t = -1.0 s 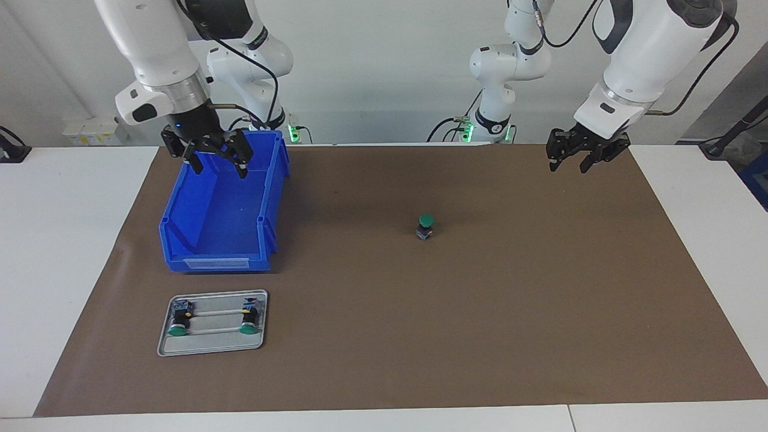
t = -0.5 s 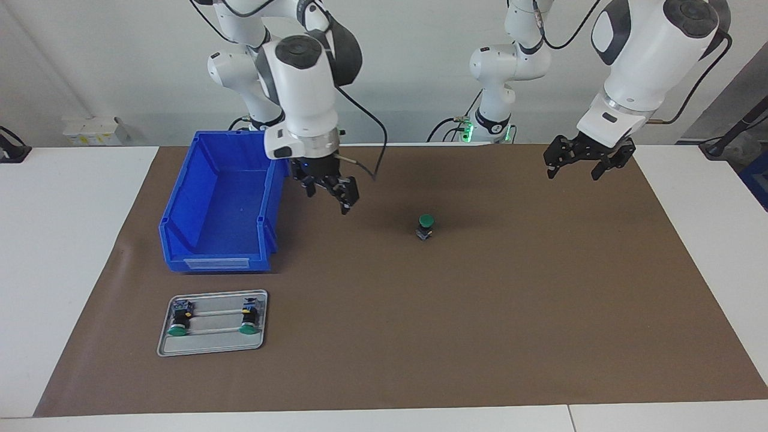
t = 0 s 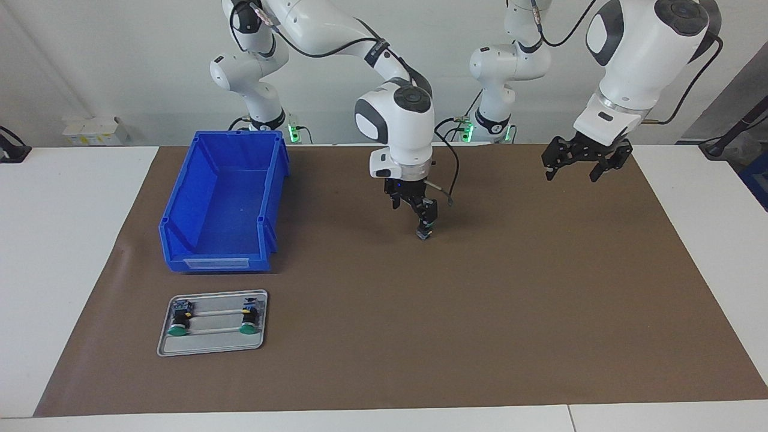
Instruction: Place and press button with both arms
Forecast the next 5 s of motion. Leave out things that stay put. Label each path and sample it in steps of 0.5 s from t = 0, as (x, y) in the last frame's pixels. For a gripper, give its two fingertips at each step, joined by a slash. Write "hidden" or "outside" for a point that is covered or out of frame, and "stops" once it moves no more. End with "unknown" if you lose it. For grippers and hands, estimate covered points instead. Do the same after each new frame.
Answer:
green-capped push button: (425, 227) (425, 227) (425, 227) (425, 227) (425, 227) (425, 228) (401, 233) (319, 228) (220, 218) (209, 219) (219, 226)
robot's left gripper: (549, 178)/(590, 179) (551, 178)/(593, 180) (559, 174)/(602, 177) (568, 169)/(613, 171) (567, 183)/(612, 186) (563, 191)/(607, 194) (567, 189)/(611, 190) (566, 188)/(609, 190) (574, 186)/(617, 187) stops
robot's right gripper: (396, 209)/(421, 227) (414, 217)/(438, 234) (412, 227)/(436, 243) (413, 226)/(437, 241) (414, 225)/(436, 239) (418, 231)/(430, 238) (405, 240)/(418, 247) (316, 232)/(332, 239) (209, 218)/(226, 222) (210, 223)/(225, 226) (221, 235)/(235, 237)

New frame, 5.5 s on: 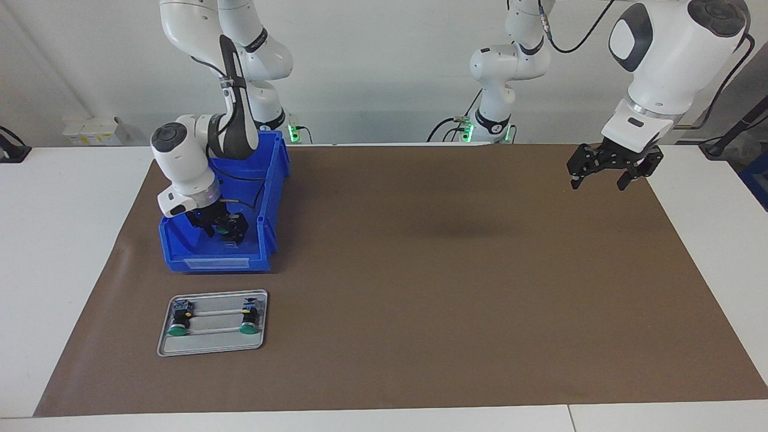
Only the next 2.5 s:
robot's right gripper: (212, 235)/(240, 239) (185, 212)/(219, 217) (149, 175)/(190, 180) (129, 151)/(174, 155) (154, 152)/(199, 155) (150, 147)/(194, 151)

